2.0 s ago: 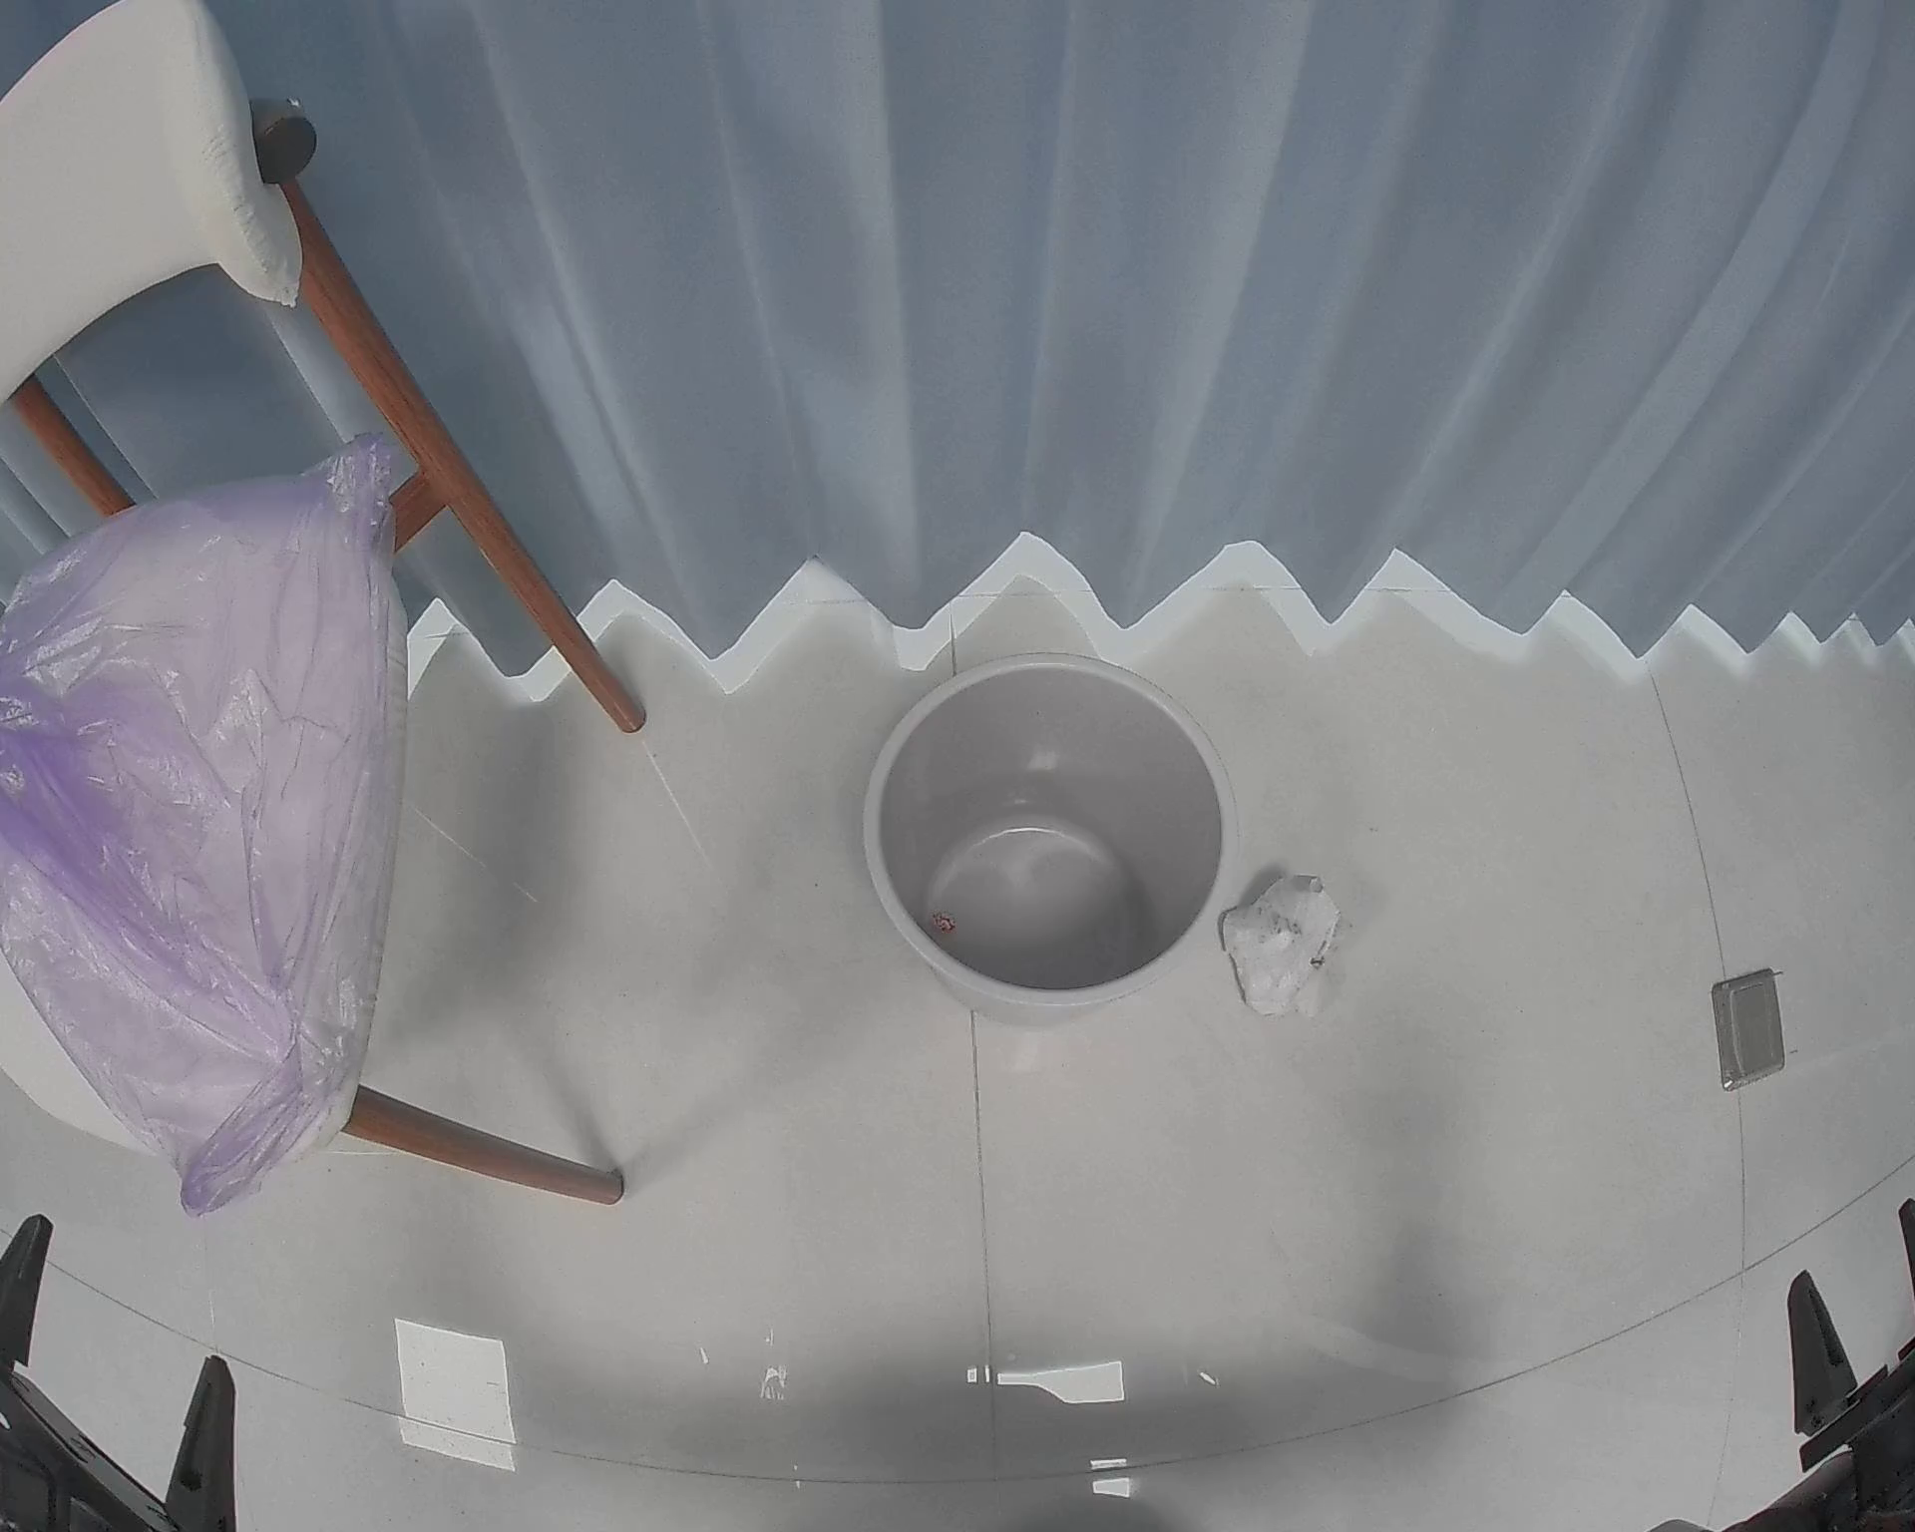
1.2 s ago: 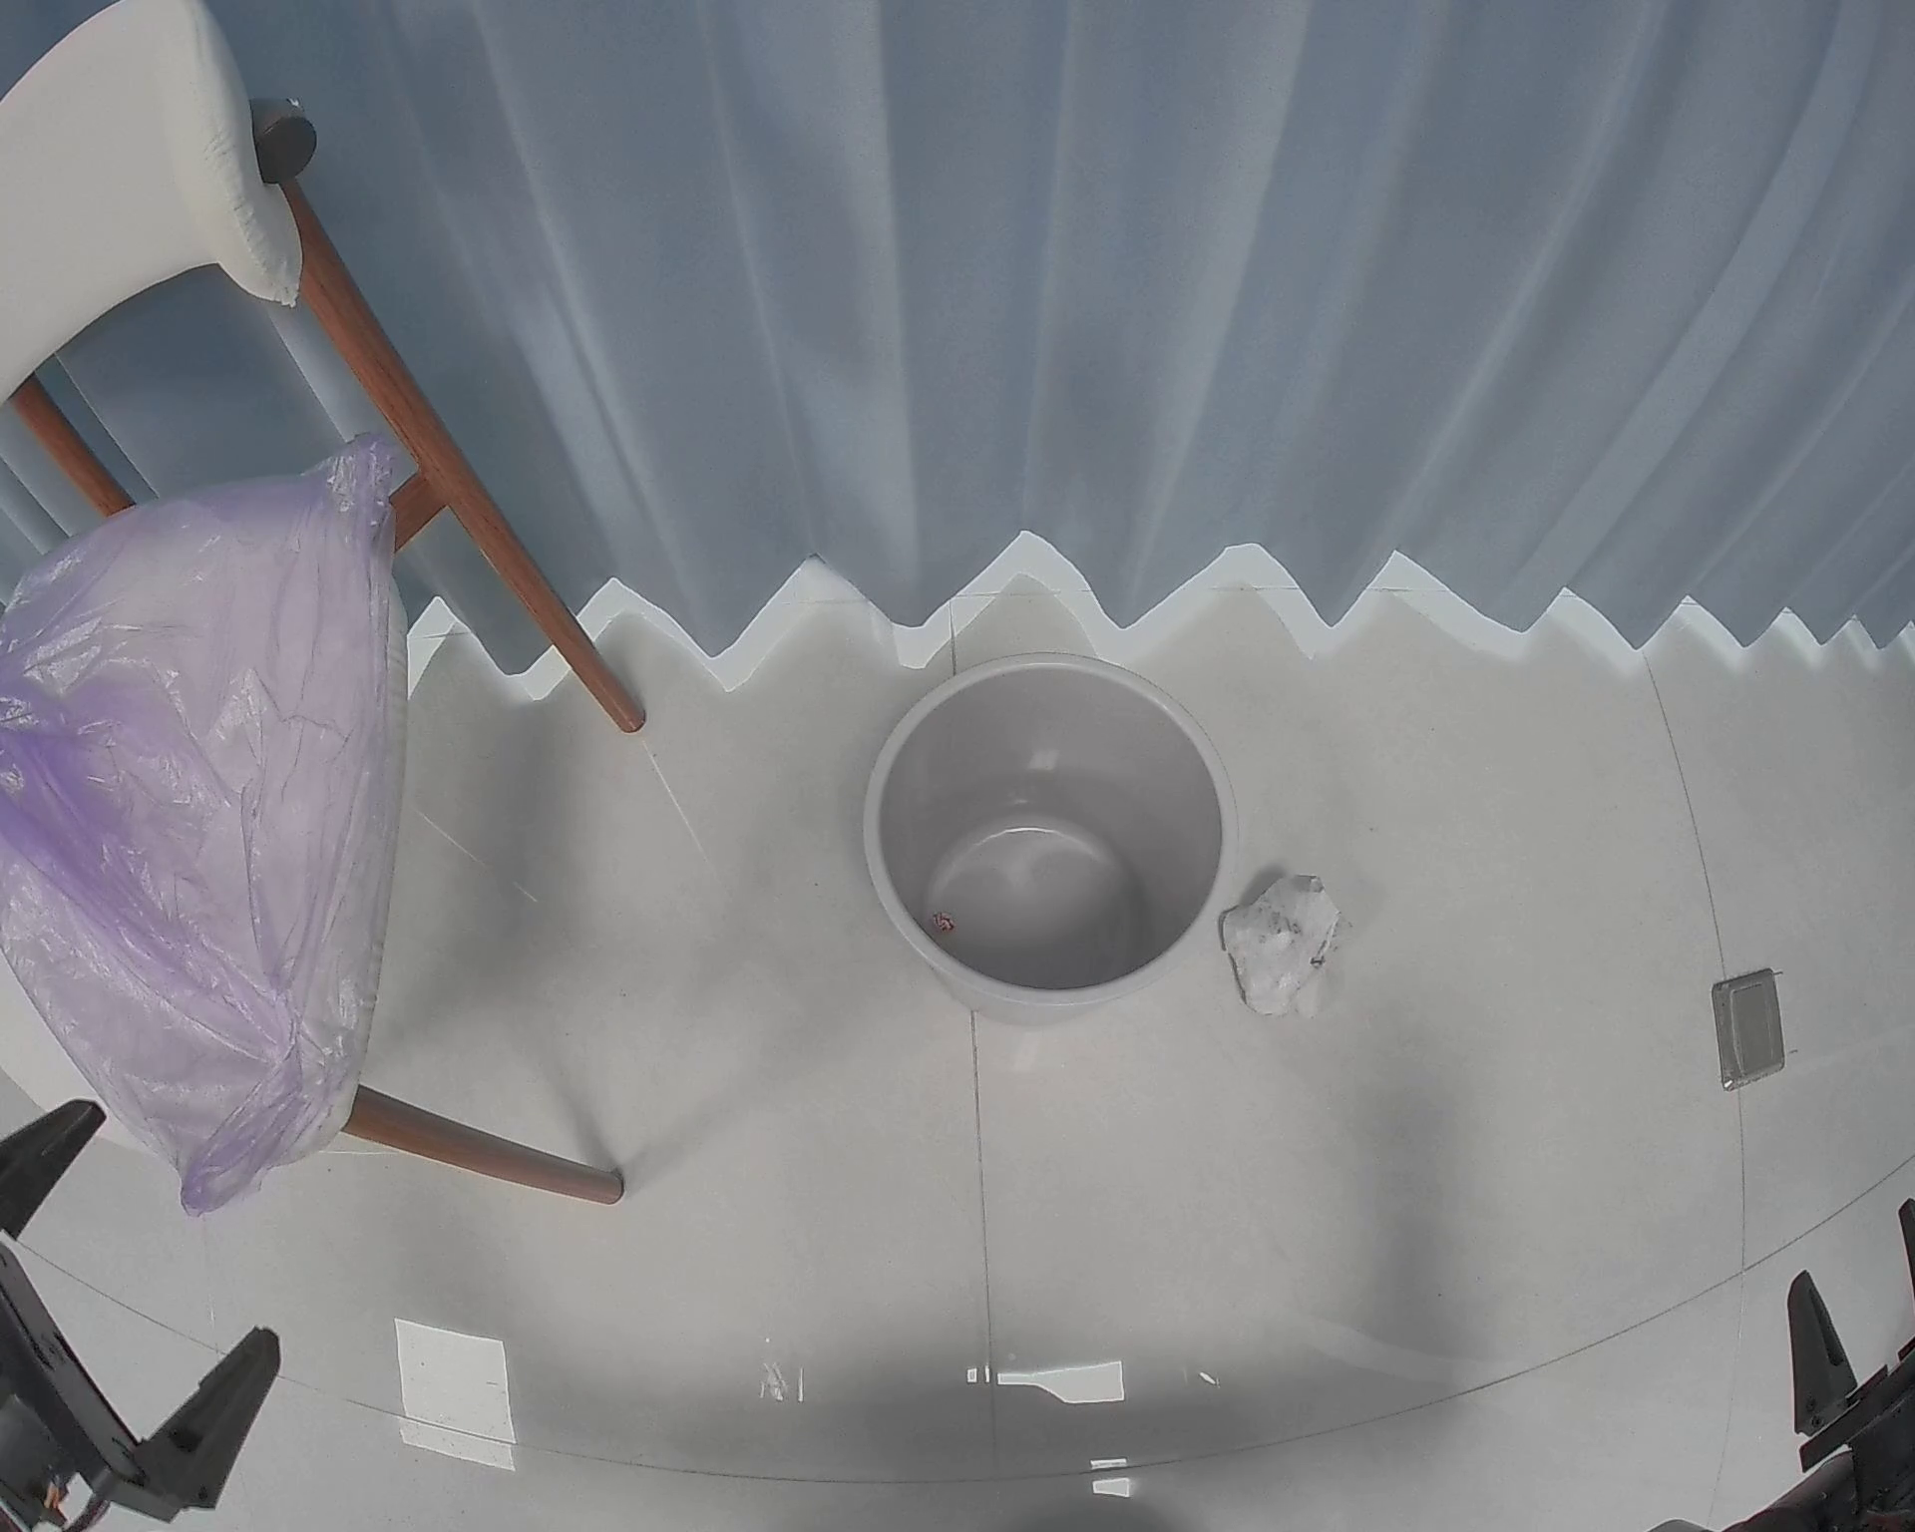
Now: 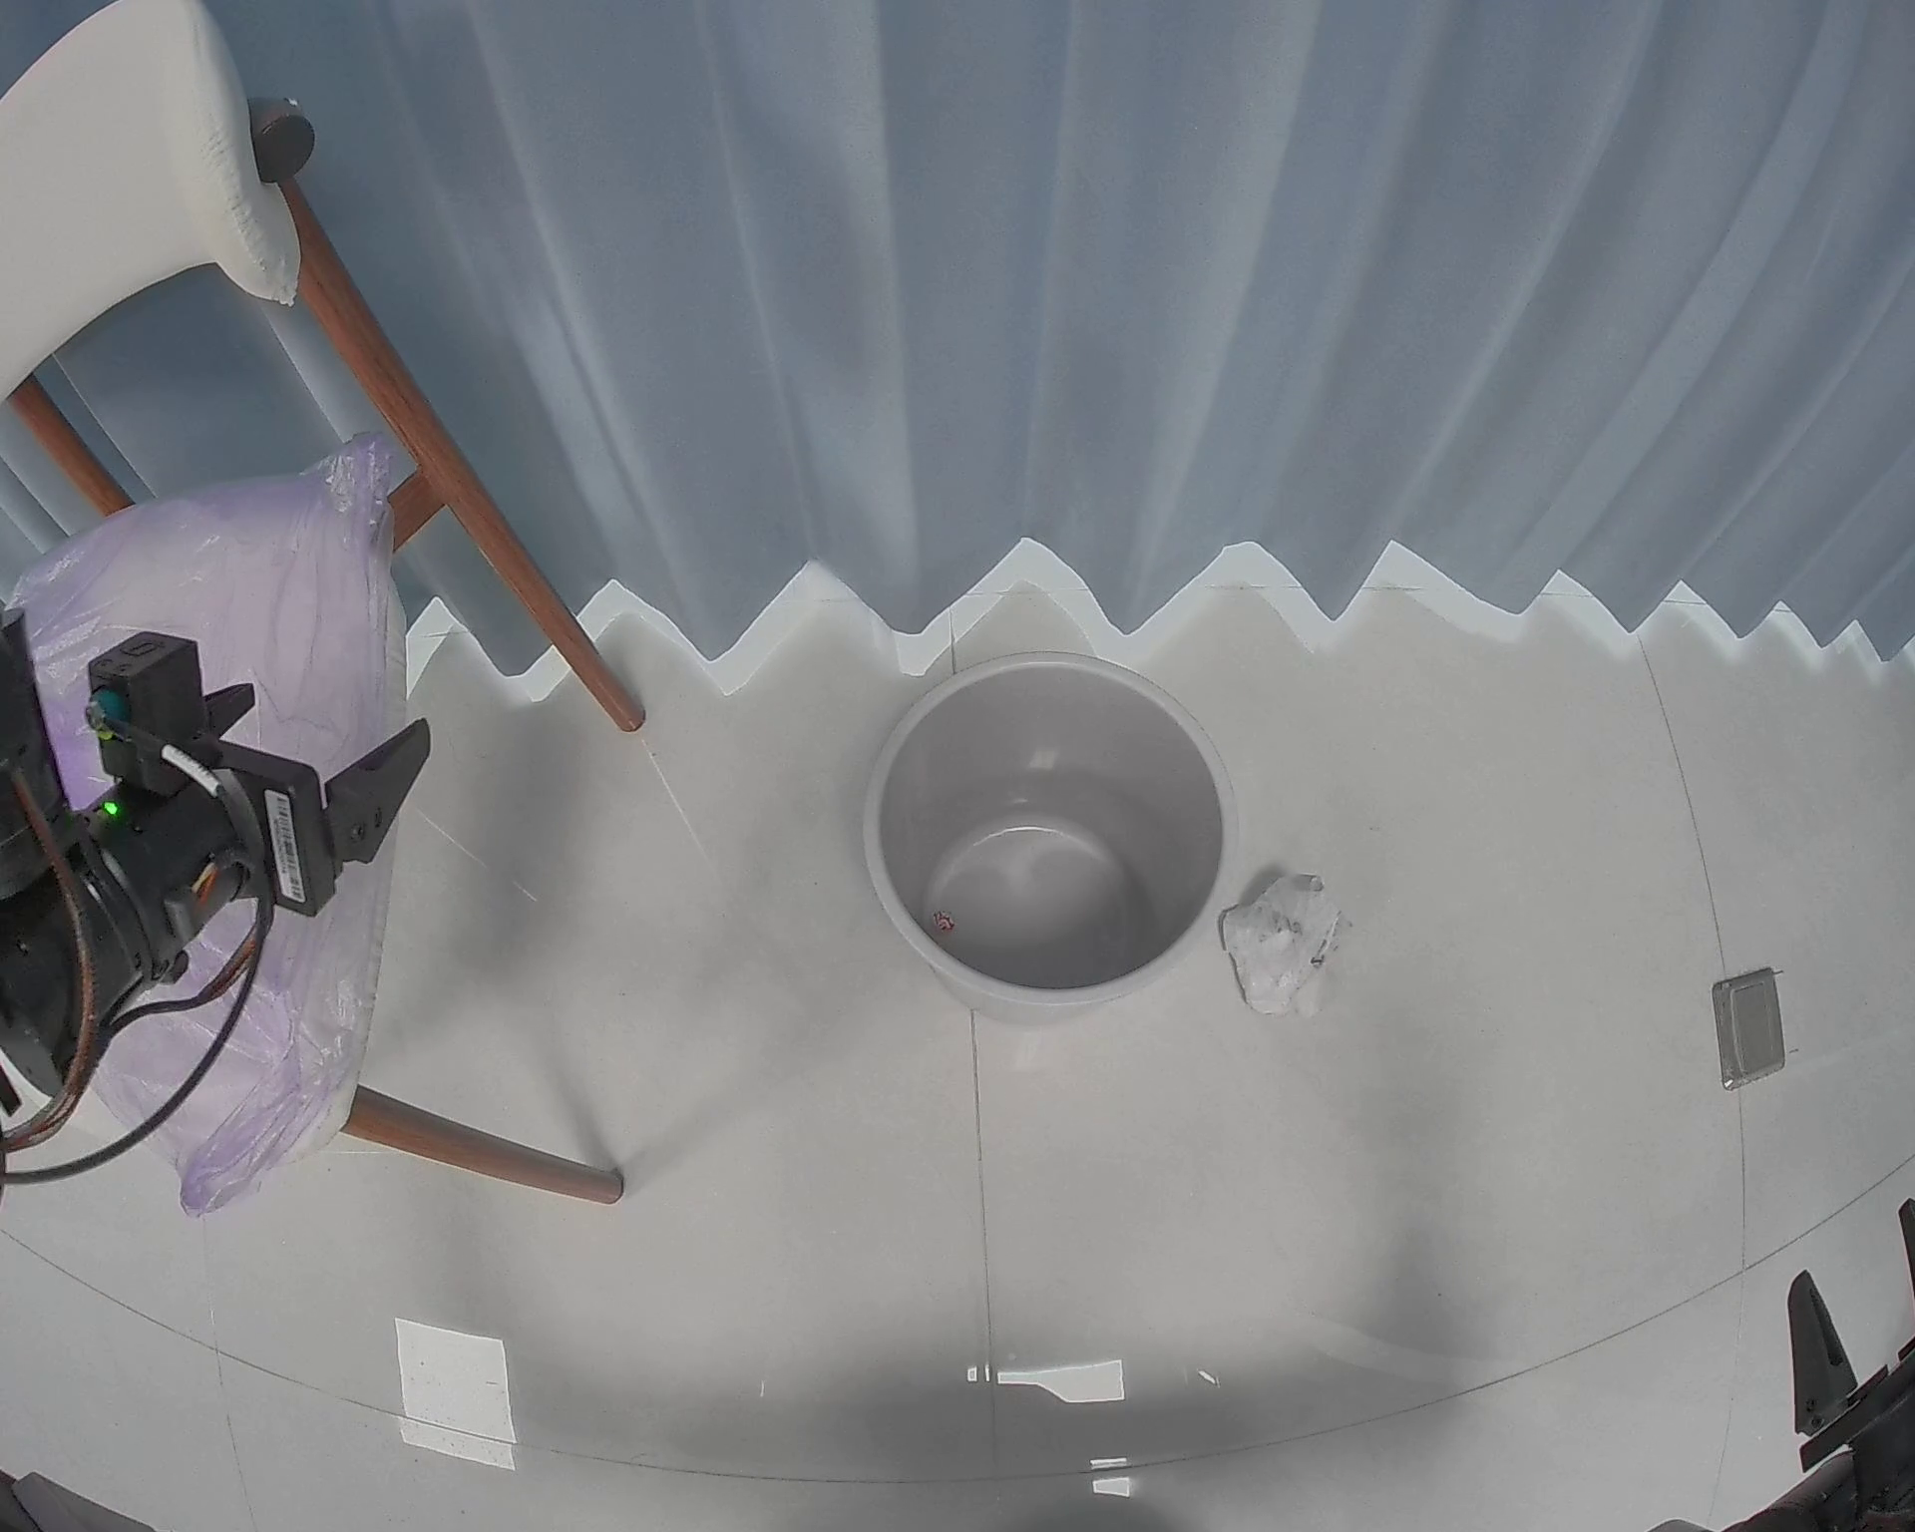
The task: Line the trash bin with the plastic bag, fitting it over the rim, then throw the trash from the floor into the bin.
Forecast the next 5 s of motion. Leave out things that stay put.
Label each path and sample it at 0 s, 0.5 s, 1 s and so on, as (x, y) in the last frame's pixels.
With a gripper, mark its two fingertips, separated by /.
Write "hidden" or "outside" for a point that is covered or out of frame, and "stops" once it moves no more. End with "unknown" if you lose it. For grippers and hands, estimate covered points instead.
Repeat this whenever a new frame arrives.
purple plastic bag: (197, 802) (197, 802) (186, 793) (141, 778) (173, 784) (353, 853) (598, 892) (739, 875) (864, 855) (996, 820) (1087, 815)
gray trash bin: (1047, 838) (1047, 838) (1047, 838) (1047, 838) (1047, 838) (1047, 838) (1047, 838) (1043, 851) (1041, 876) (1038, 929) (1035, 973)
robot's left gripper: (255, 697)/(420, 737) (268, 744)/(425, 781) (315, 729)/(322, 730) (234, 702)/(238, 698) (261, 643)/(261, 637) (419, 505)/(414, 497) (818, 244)/(820, 233) (969, 290)/(973, 281) (1030, 257)/(1033, 248) (1107, 300)/(1111, 293) (1120, 552)/(1124, 548)

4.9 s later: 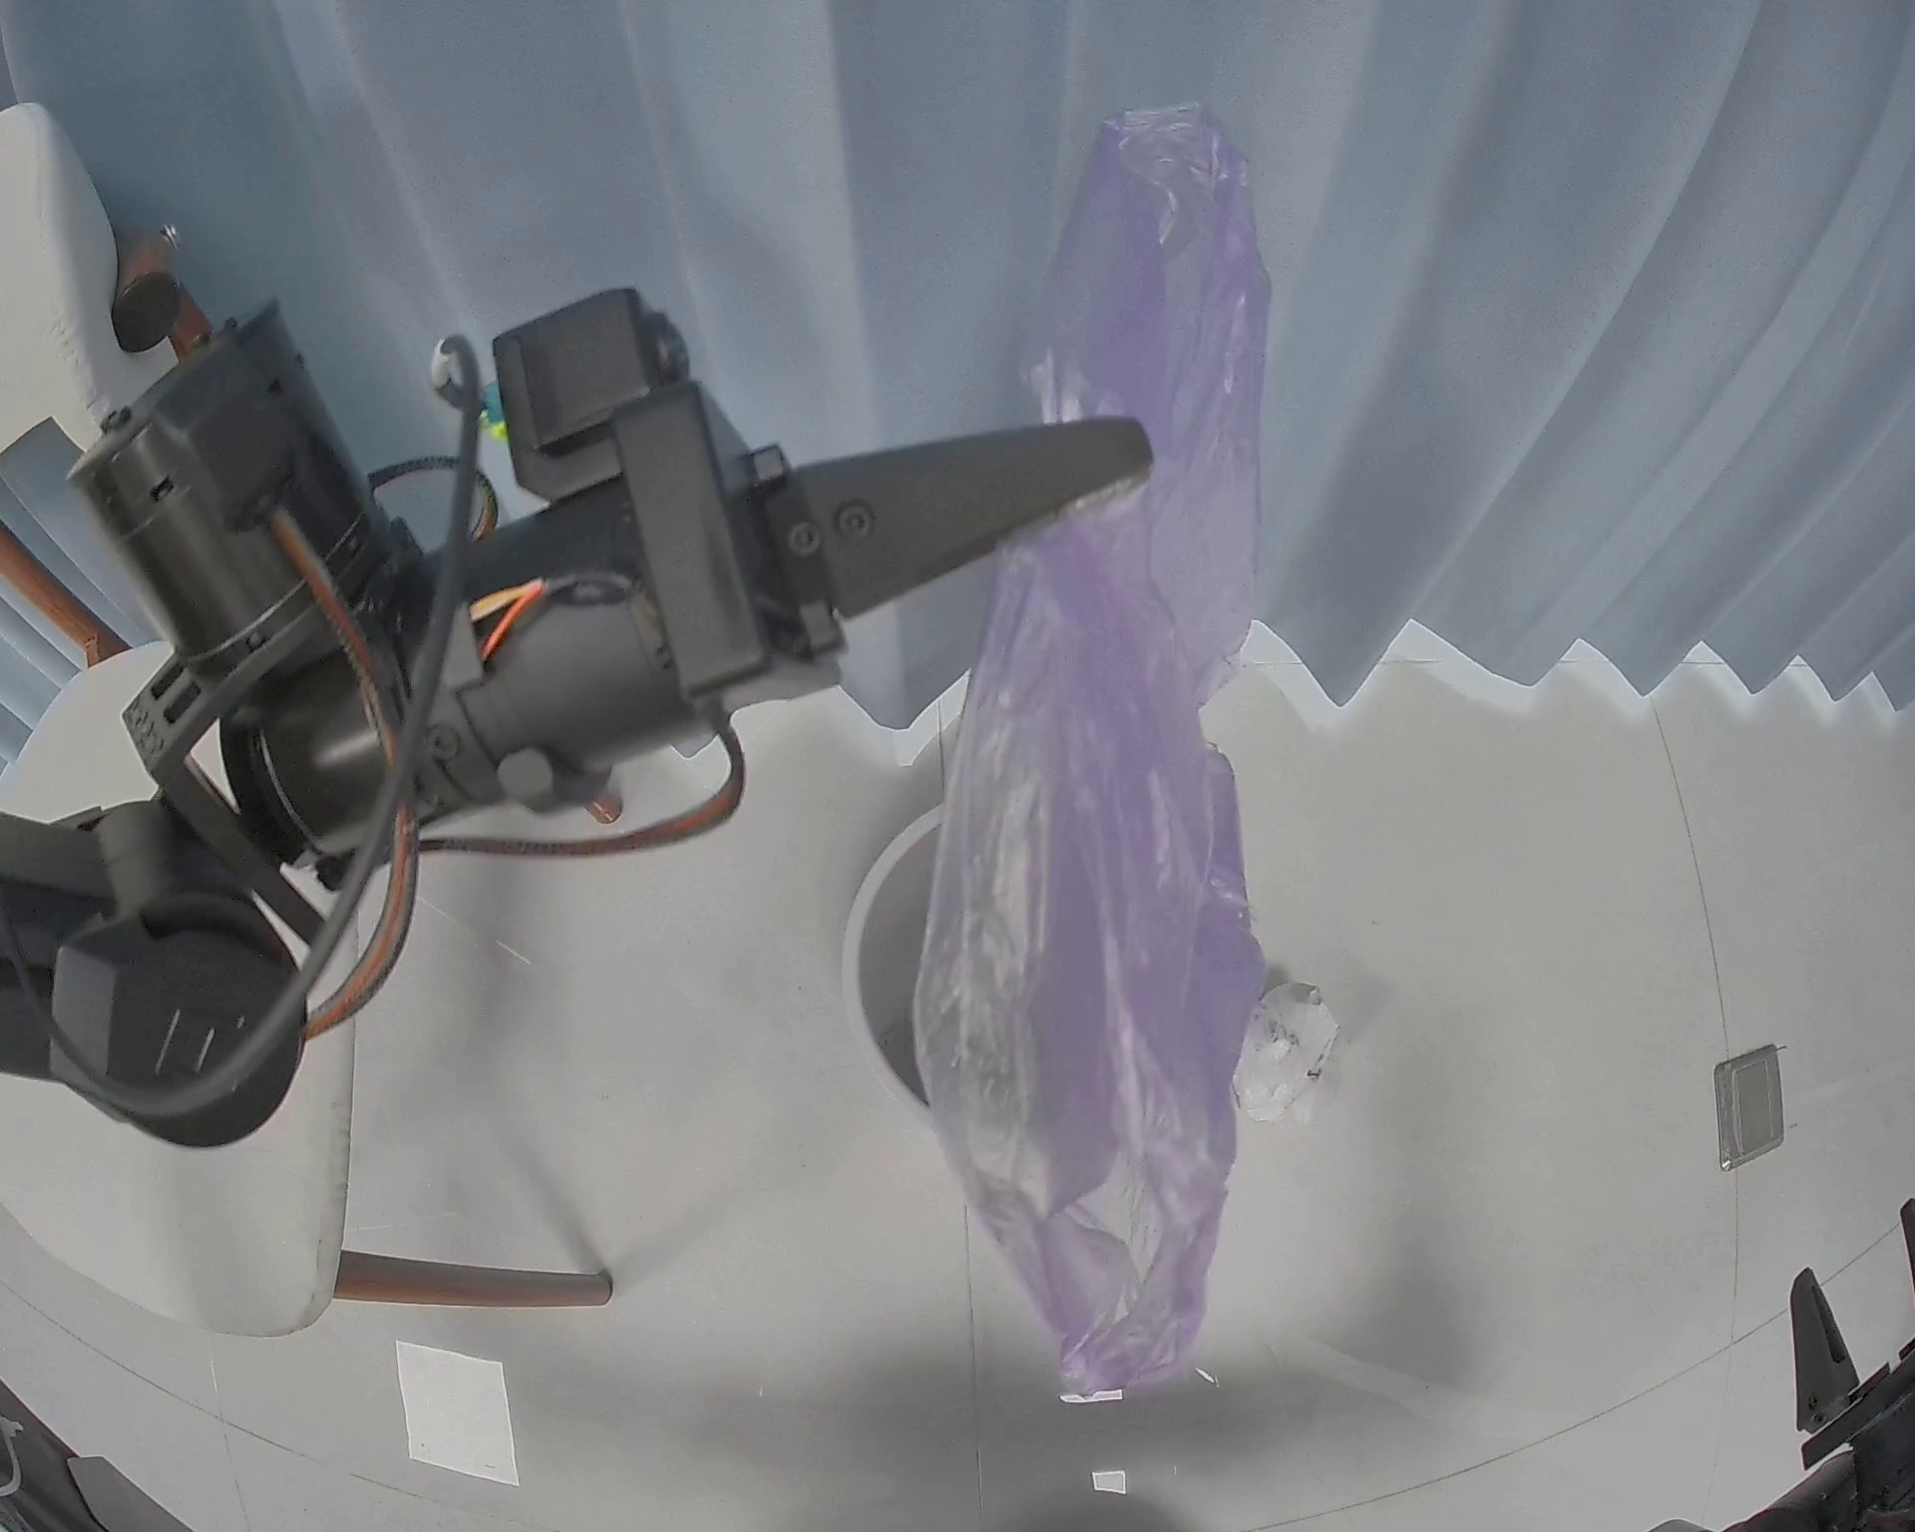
purple plastic bag: (1101, 793) (1032, 904) (981, 952) (1004, 866) (1031, 927) (1052, 966) (1063, 962) (1068, 957) (1068, 958) (1068, 962) (1068, 974)
robot's left gripper: (1127, 459)/(1131, 454) (980, 715)/(982, 714) (975, 667)/(978, 667) (988, 696)/(994, 696) (1085, 885)/(1093, 891) (1076, 905)/(1084, 911) (1082, 858)/(1091, 863) (1117, 855)/(1127, 859) (1113, 867)/(1122, 872) (1107, 862)/(1117, 867) (1113, 892)/(1122, 897)
robot's right gripper: (1807, 1277)/(1905, 1215) (1807, 1278)/(1905, 1216) (1807, 1277)/(1905, 1215) (1802, 1282)/(1903, 1216) (1794, 1291)/(1897, 1218) (1852, 1229)/outside (1743, 1013)/(1794, 1006) (1319, 860)/(1434, 936) (1301, 710)/(1419, 813) (1259, 772)/(1386, 857) (1326, 813)/(1333, 817)

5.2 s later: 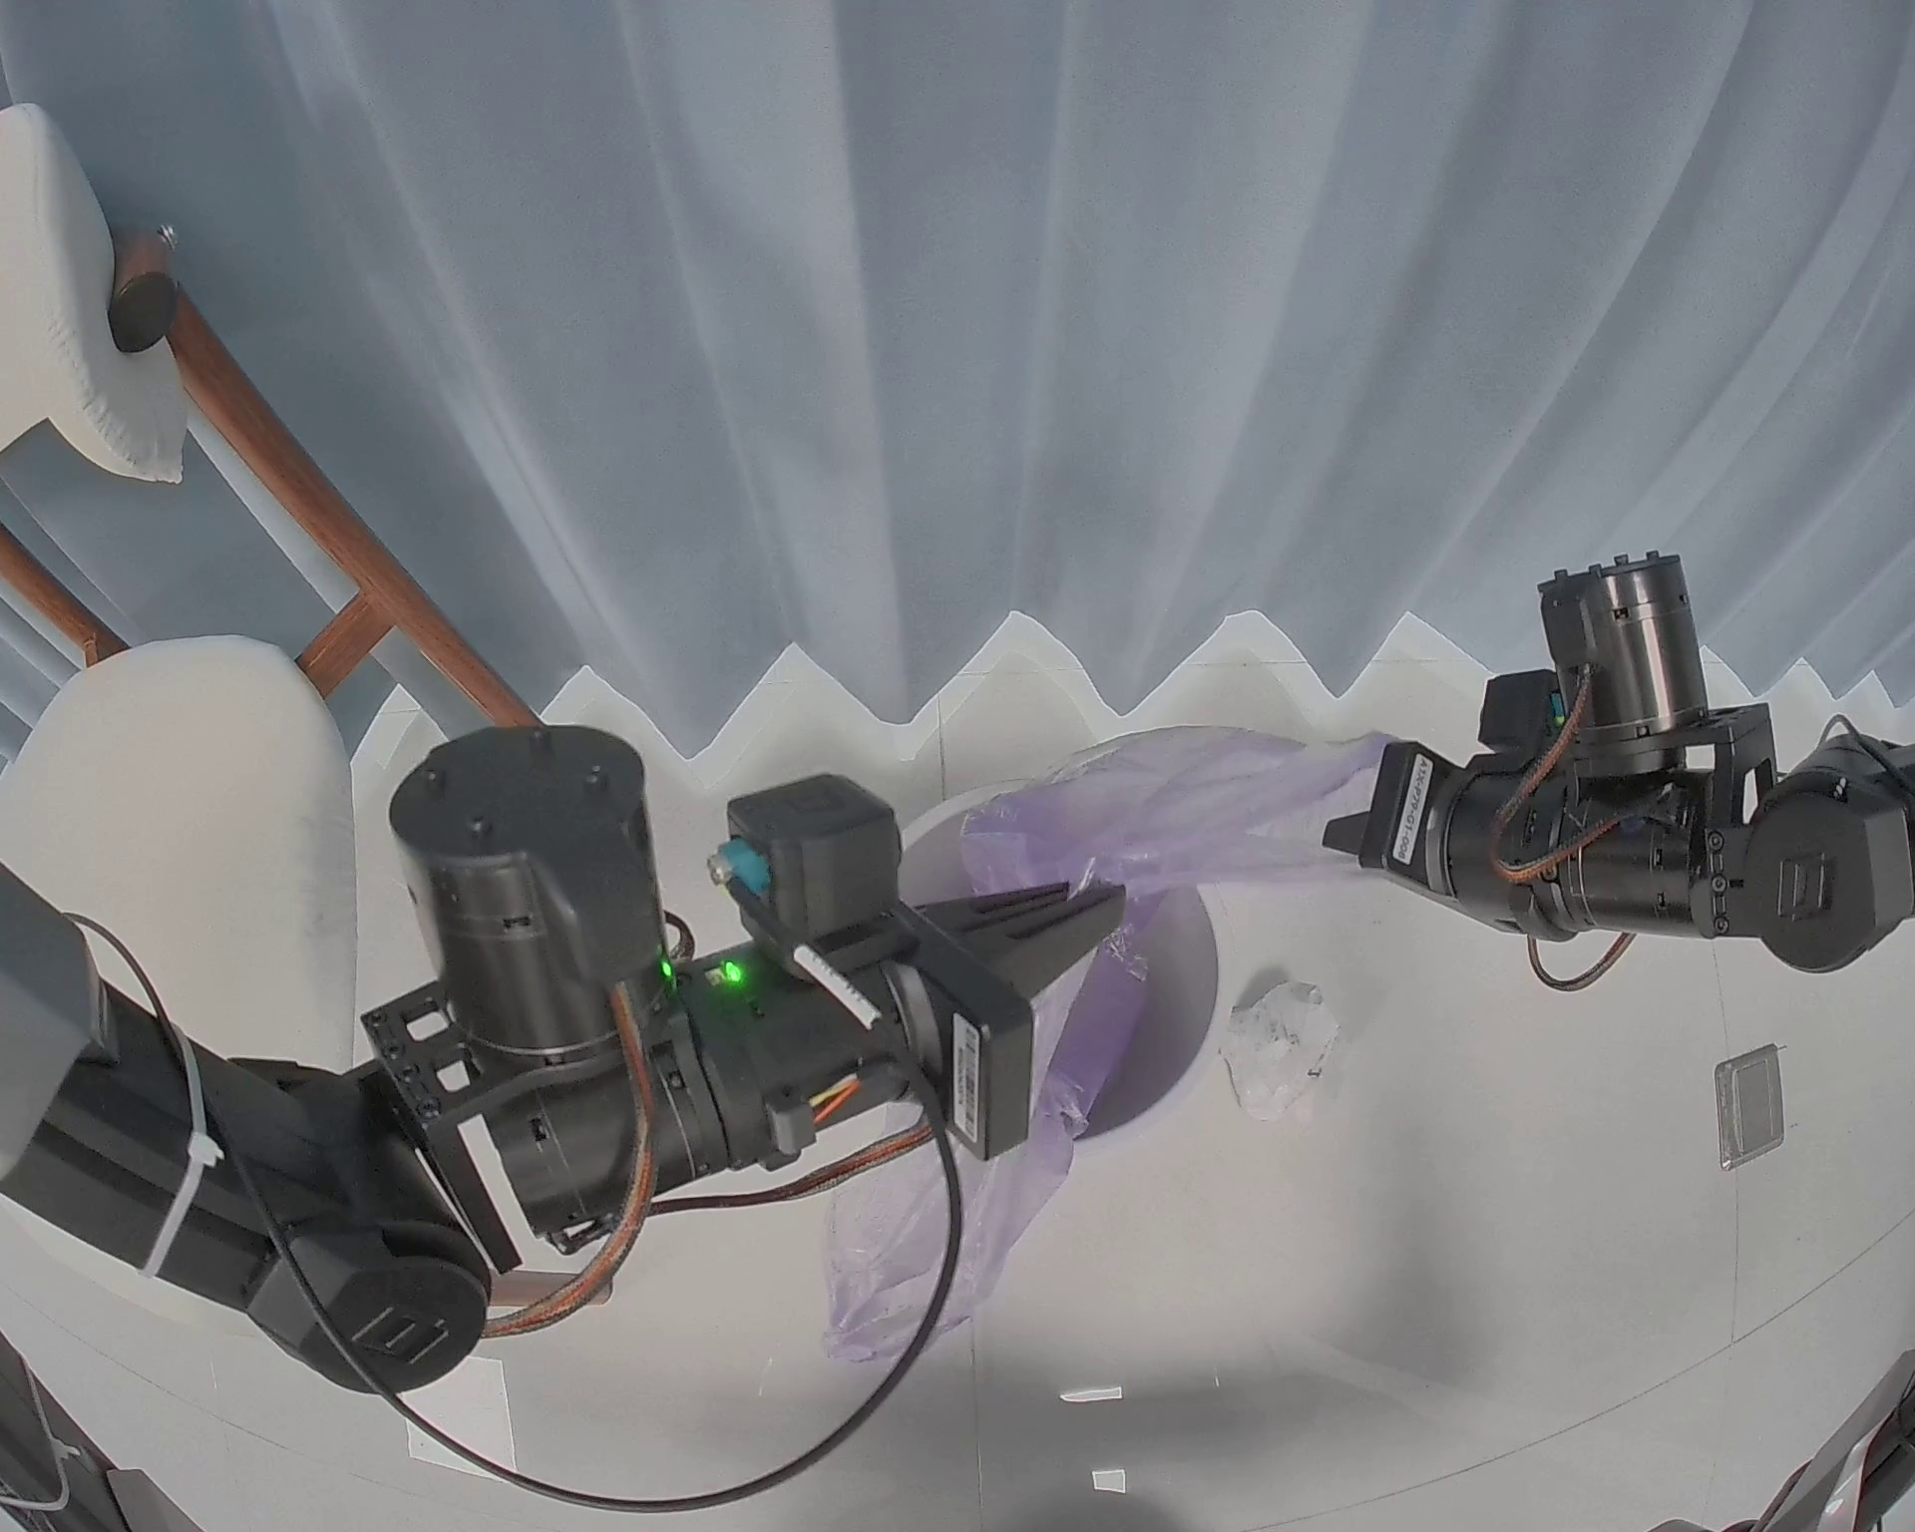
purple plastic bag: (1068, 981) (1092, 1011) (1098, 1015) (1104, 1019) (1110, 1023) (1118, 1024) (1087, 947) (1063, 858) (1042, 864) (1047, 863) (1049, 914)
robot's left gripper: (1102, 894)/(1114, 902) (897, 956)/(1066, 1080) (793, 1220)/(928, 1374) (880, 1143)/(1010, 1291) (944, 1190)/(950, 1196) (918, 1014)/(926, 1016) (872, 750)/(880, 749) (826, 698)/(833, 697) (790, 740)/(797, 739) (788, 790)/(794, 789) (784, 878)/(790, 878)
robot's right gripper: (1336, 844)/(1344, 848) (1341, 852)/(1349, 855) (1343, 844)/(1351, 846) (1343, 827)/(1351, 830) (1359, 812)/(1367, 815) (1427, 851)/(1433, 852) (1357, 831)/(1363, 832) (1295, 721)/(1301, 721) (1306, 715)/(1311, 716) (1266, 754)/(1272, 755) (1277, 796)/(1282, 797)

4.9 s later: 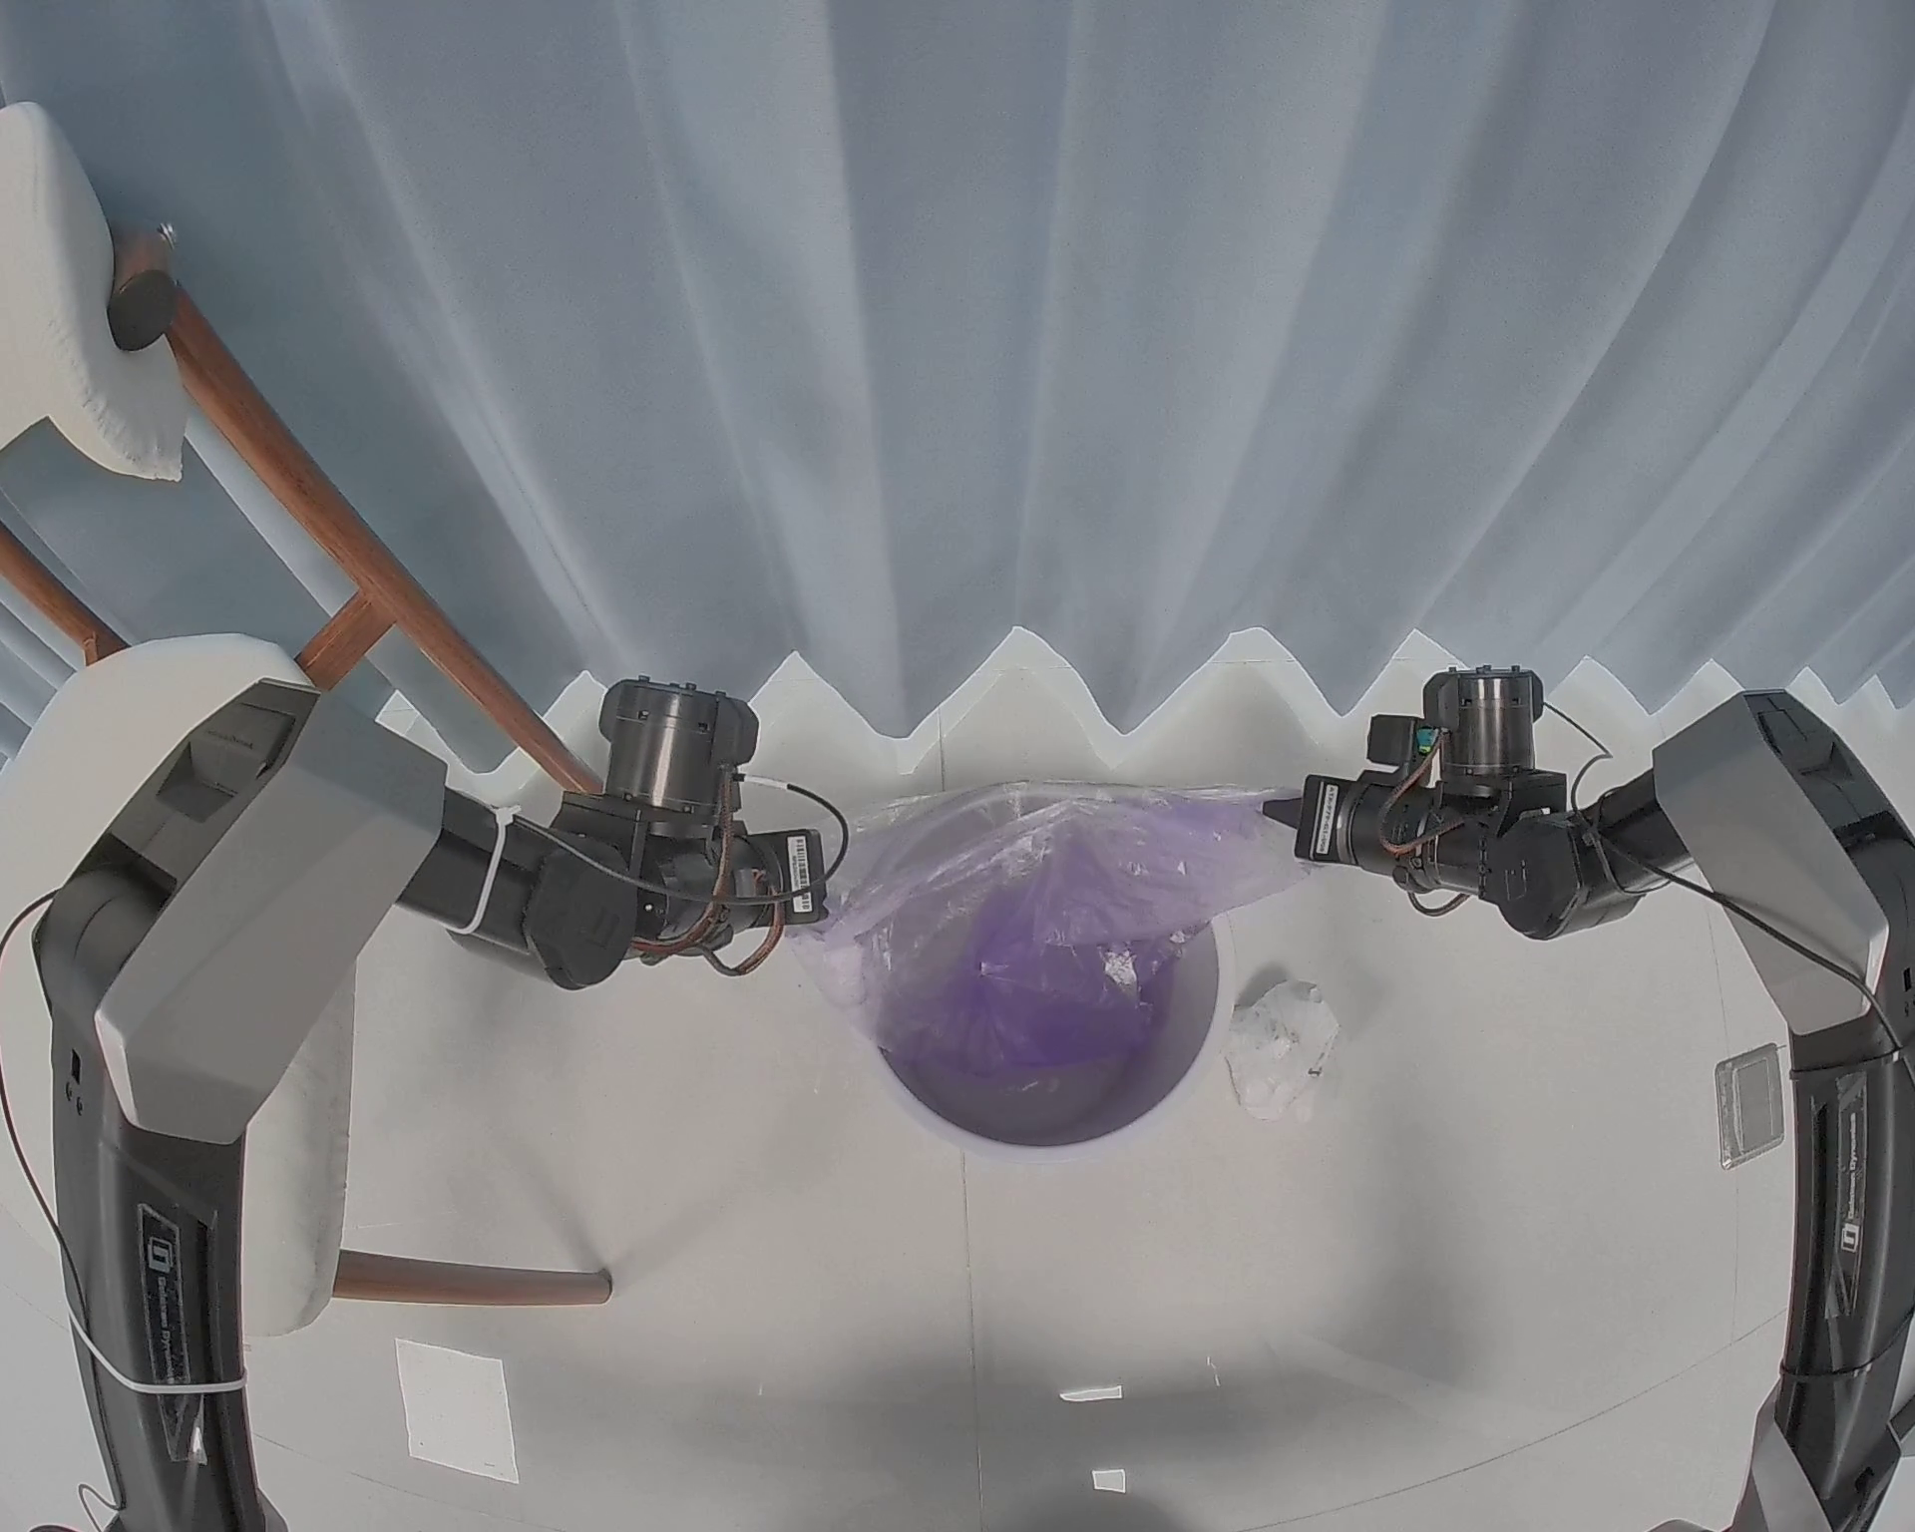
purple plastic bag: (1047, 916) (1056, 910) (1059, 910) (1062, 910) (1062, 910) (1068, 946) (1062, 1005) (1050, 999) (1029, 922) stops
gray trash bin: (1035, 973) (1035, 973) (1035, 973) (1035, 973) (1035, 973) (1035, 973) (1035, 973) (1038, 978) (1008, 892) stops
robot's left gripper: (781, 875)/(788, 875) (751, 875)/(844, 866) (753, 876)/(890, 859) (783, 1007)/(920, 924) (885, 996)/(931, 955) (851, 1083)/(858, 1081) (807, 1195)/(815, 1197) (803, 1210)/(811, 1213) (797, 1138)/(804, 1140) (743, 1048)/(885, 1062) (722, 1032)/(867, 1041)
robot's right gripper: (1275, 810)/(1280, 811) (1261, 843)/(1335, 854) (1293, 837)/(1369, 884) (1270, 852)/(1347, 910) (1280, 898)/(1297, 910) (1320, 968)/(1325, 971) (1318, 1065)/(1324, 1066) (1305, 1062)/(1311, 1063) (1307, 946)/(1320, 950) (1289, 930)/(1379, 961) (1215, 814)/(1311, 784)

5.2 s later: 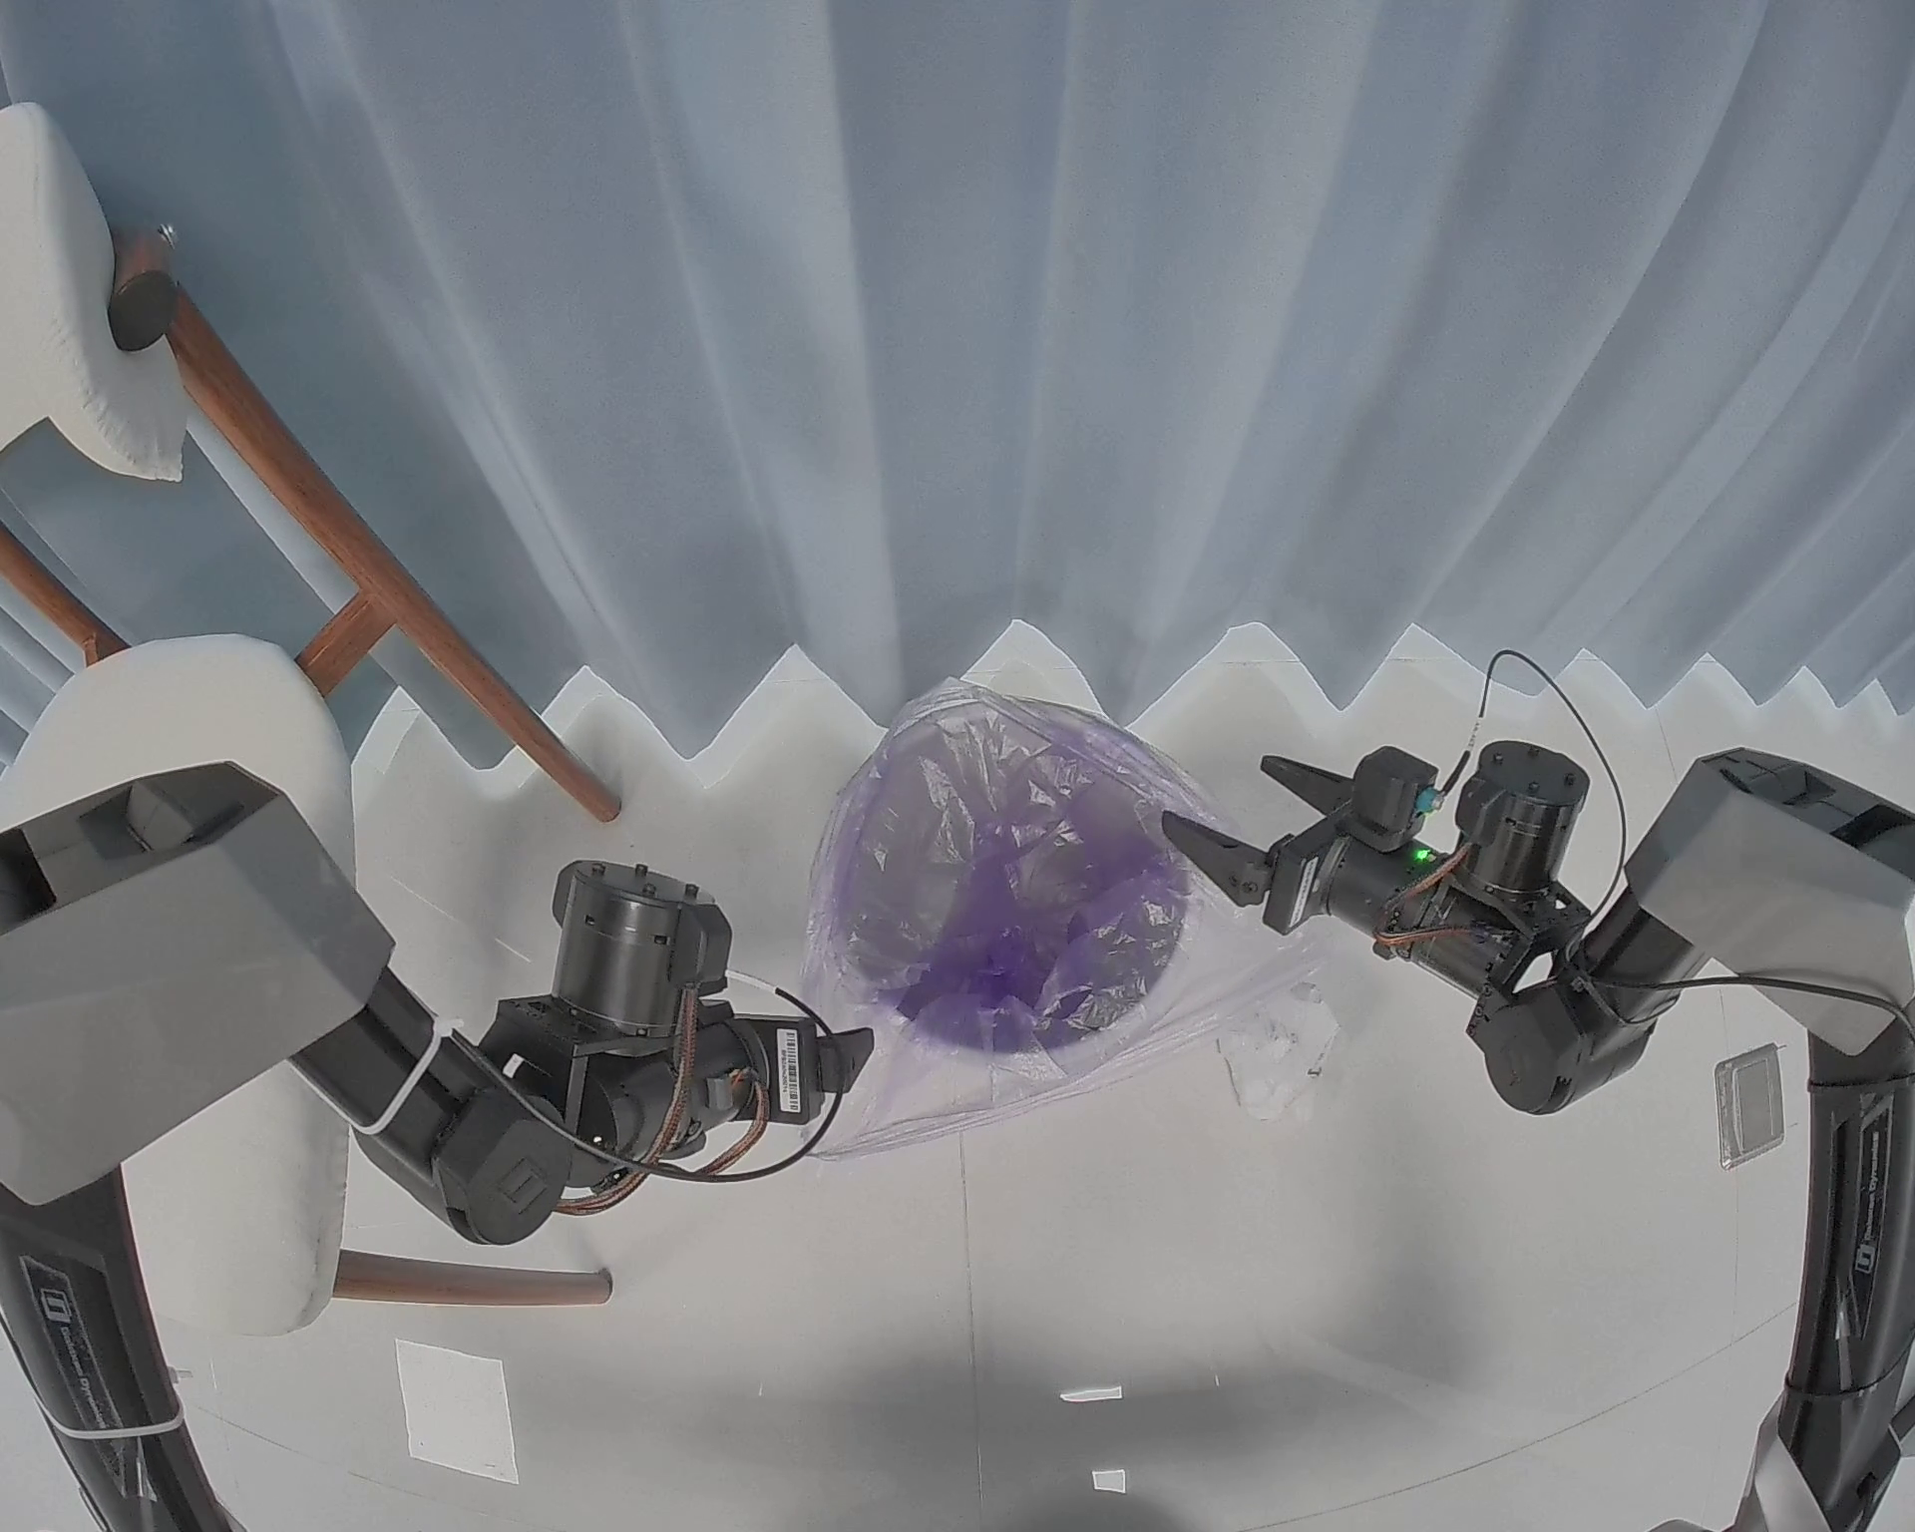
robot's left gripper: (716, 1030)/(862, 1039) (708, 1032)/(856, 1041) (703, 1031)/(851, 1040) (702, 1031)/(851, 1040) (700, 1033)/(848, 1042) (685, 1030)/(834, 1037) (653, 994)/(802, 997) (592, 920)/(745, 922) (323, 813)/(443, 895) (65, 832)/(165, 961) (43, 830)/(156, 976)
robot's right gripper: (1171, 826)/(1266, 775) (1116, 841)/(1209, 770) (1160, 768)/(1166, 764) (1186, 743)/(1191, 744) (1187, 766)/(1190, 770) (1185, 679)/(1233, 748) (1295, 708)/(1364, 796) (1414, 878)/(1500, 937) (1383, 897)/(1489, 931) (1218, 918)/(1342, 908) (1158, 886)/(1285, 881)

